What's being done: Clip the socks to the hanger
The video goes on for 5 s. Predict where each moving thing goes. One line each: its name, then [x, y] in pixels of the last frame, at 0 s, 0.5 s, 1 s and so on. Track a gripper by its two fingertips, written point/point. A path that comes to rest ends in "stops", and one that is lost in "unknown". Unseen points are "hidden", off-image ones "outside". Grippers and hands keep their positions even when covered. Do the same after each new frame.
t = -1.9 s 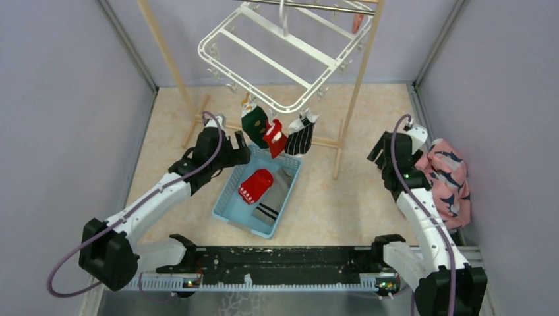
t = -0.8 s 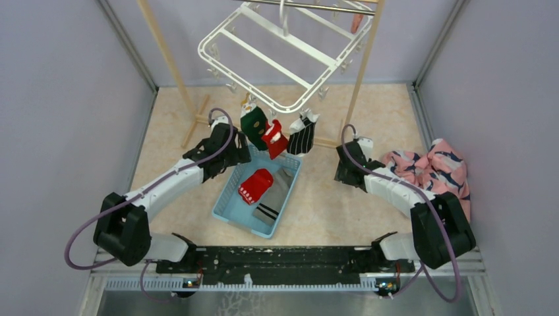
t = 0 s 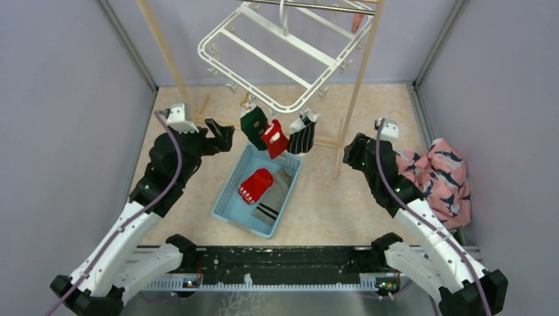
blue plastic basket: [258, 191] [258, 191] [258, 191] [258, 191] [256, 190] [233, 173] [226, 170] [224, 170] [224, 172] stops
grey sock with black stripes: [273, 197] [273, 197] [273, 197] [273, 197] [273, 197] [244, 173] [236, 169] [232, 169] stops
red sock with white pattern: [255, 186] [255, 186] [255, 186] [255, 186] [255, 186] [225, 179] [216, 180] [212, 182] [212, 183] stops
white clip hanger: [285, 47] [285, 47] [287, 45] [293, 38] [296, 33] [295, 32] [295, 32] [295, 32] [293, 32] stops
wooden rack: [265, 86] [266, 85] [267, 83] [271, 78] [274, 75] stops
green sock with yellow and white cuff: [254, 124] [254, 124] [256, 122] [264, 115] [268, 105] stops
red sock with white trim: [275, 139] [275, 139] [277, 138] [285, 129] [290, 117] stops
black sock with white stripes: [301, 136] [300, 136] [303, 134] [312, 125] [314, 114] [317, 117] [316, 117] stops
left gripper: [209, 120]/[233, 128] [236, 133]/[244, 159] [235, 144]/[244, 169] [234, 148]/[244, 174] [233, 156]/[239, 180] [211, 168]/[217, 188] [207, 161]/[216, 178] [207, 149]/[220, 164] [210, 141]/[225, 155] [213, 134]/[229, 148] [215, 128]/[233, 141]
right gripper: [343, 161]/[353, 168] [331, 163]/[342, 168] [331, 166]/[341, 171] [332, 158]/[341, 163] [334, 152]/[343, 156] [340, 143]/[350, 148] [339, 144]/[350, 149] [338, 148]/[348, 153] [338, 142]/[348, 149] [339, 136]/[348, 144] [339, 131]/[348, 140]

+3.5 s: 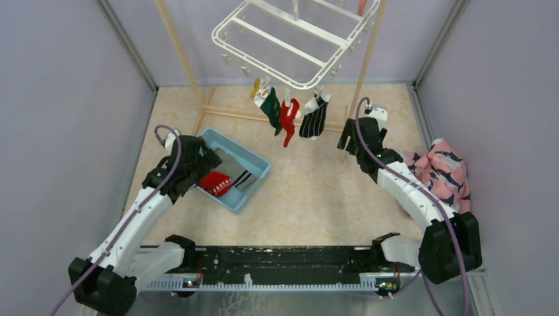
blue plastic basket: [224, 170] [224, 172] [223, 173] [222, 175] [221, 176] [220, 178] [219, 179] [218, 181] [217, 182] stops
grey sock with black stripes: [232, 169] [231, 170] [230, 171] [229, 173] [228, 174] [227, 175] [226, 176] [225, 177] stops
red sock with white pattern: [212, 182] [212, 183] [211, 185] [211, 186] [210, 187] [209, 189] [209, 190] [208, 192] [208, 193] stops
white clip hanger: [295, 32] [293, 32] [291, 32] [289, 32] [287, 32] [285, 32] [283, 32] [281, 32] [279, 32] stops
left gripper: [208, 147]/[221, 161] [210, 140]/[225, 155] [213, 134]/[229, 148] [215, 128]/[233, 141] [218, 122]/[237, 134] [220, 116]/[241, 128] [223, 109]/[245, 121] [225, 103]/[248, 114] [228, 97]/[252, 107] [230, 91]/[256, 100] [232, 84]/[260, 94]
right gripper: [338, 148]/[348, 153] [338, 142]/[348, 149] [339, 136]/[348, 144] [339, 131]/[348, 140] [339, 125]/[348, 136] [340, 119]/[347, 131] [340, 114]/[347, 127] [340, 108]/[347, 123] [341, 102]/[347, 119] [341, 97]/[346, 114] [341, 91]/[346, 110]

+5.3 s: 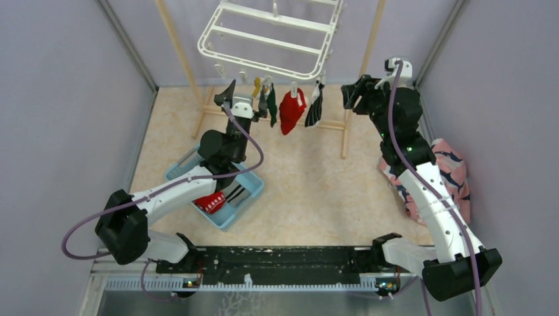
green sock with yellow and white cuff: [268, 102] [270, 102] [272, 103] [275, 103] [277, 103] [279, 103] [281, 104] [284, 104] [281, 104] [279, 105] [275, 106]
red sock with white trim: [292, 110] [294, 110] [297, 109] [299, 109] [301, 109] [304, 109] [306, 108] [310, 108] [305, 107] [303, 110] [301, 114]
black sock with white stripes: [314, 106] [317, 105] [320, 105] [322, 104] [325, 104] [327, 103] [330, 103] [333, 103] [326, 103] [322, 103] [320, 104]
left gripper: [234, 80]/[263, 89] [235, 80]/[260, 88] [236, 80]/[258, 88] [237, 79]/[256, 87] [238, 79]/[253, 87] [239, 78]/[251, 86] [239, 78]/[248, 85] [241, 78]/[247, 84] [232, 73]/[247, 85] [226, 71]/[245, 83] [226, 71]/[242, 79]
right gripper: [341, 87]/[346, 107] [341, 88]/[345, 109] [340, 89]/[345, 110] [339, 89]/[344, 111] [338, 90]/[343, 112] [337, 90]/[343, 113] [336, 91]/[342, 114] stops

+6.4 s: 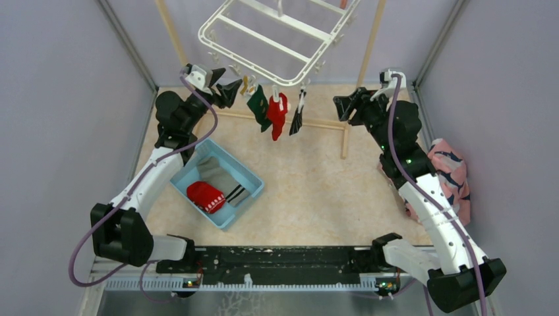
green sock with yellow and white cuff: [257, 105] [258, 105] [265, 107] [270, 108] [273, 110] [277, 105] [282, 111] [290, 112] [294, 113] stops
red sock with white trim: [277, 114] [279, 113] [286, 113] [292, 114] [296, 115] [303, 109] [310, 114] [316, 114] stops
black sock with white stripes: [298, 113] [300, 112] [310, 109] [317, 109] [318, 109] [320, 101] [325, 104] hidden hidden [334, 102] [334, 102]
left gripper: [225, 69]/[242, 80] [229, 67]/[243, 76] [233, 69]/[242, 73] [238, 73]/[244, 75] [243, 77]/[248, 80] [249, 85]/[252, 89] [257, 91]/[261, 96] [266, 93]/[270, 98] [265, 95]/[268, 101] stops
right gripper: [334, 98]/[341, 120] [335, 98]/[342, 120] [336, 98]/[342, 121] [332, 98]/[339, 121] [326, 97]/[335, 120] [327, 98]/[338, 123] [299, 108]/[313, 133] [273, 111]/[286, 134] [266, 94]/[273, 123] [262, 84]/[267, 115] [262, 86]/[271, 114]

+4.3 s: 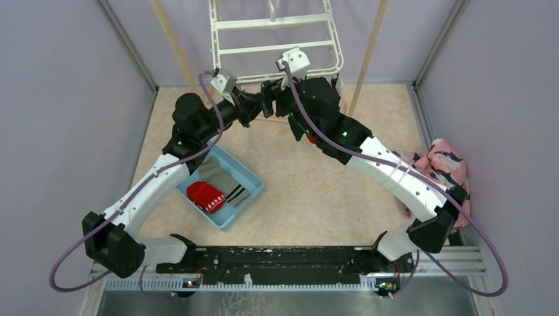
grey sock with black stripes: [222, 180] [222, 180] [222, 180] [222, 175] [222, 170] [222, 165] [222, 160] [222, 155] [222, 150] [223, 145] [223, 140]
white clip hanger: [275, 34] [276, 34] [278, 35] [279, 35] [280, 35] [282, 36] [283, 36] [285, 36] stops
green sock with yellow and white cuff: [296, 114] [296, 115] [296, 115] [297, 115] [299, 115] [300, 116] [302, 116] [303, 116] [305, 116] stops
left gripper: [265, 96]/[266, 102] [265, 97]/[268, 103] [266, 98]/[269, 104] [262, 101]/[265, 106] [257, 104]/[261, 108] [252, 107]/[256, 110] [246, 110]/[251, 112] [241, 113]/[247, 114] [236, 116]/[242, 116] [231, 120]/[238, 118] [226, 123]/[233, 120]
right gripper: [262, 84]/[266, 116] [262, 85]/[269, 114] [262, 87]/[273, 113] [263, 88]/[275, 113] [265, 88]/[277, 113] [266, 88]/[278, 113] [268, 88]/[280, 113] [269, 89]/[282, 114] [271, 89]/[284, 114] stops

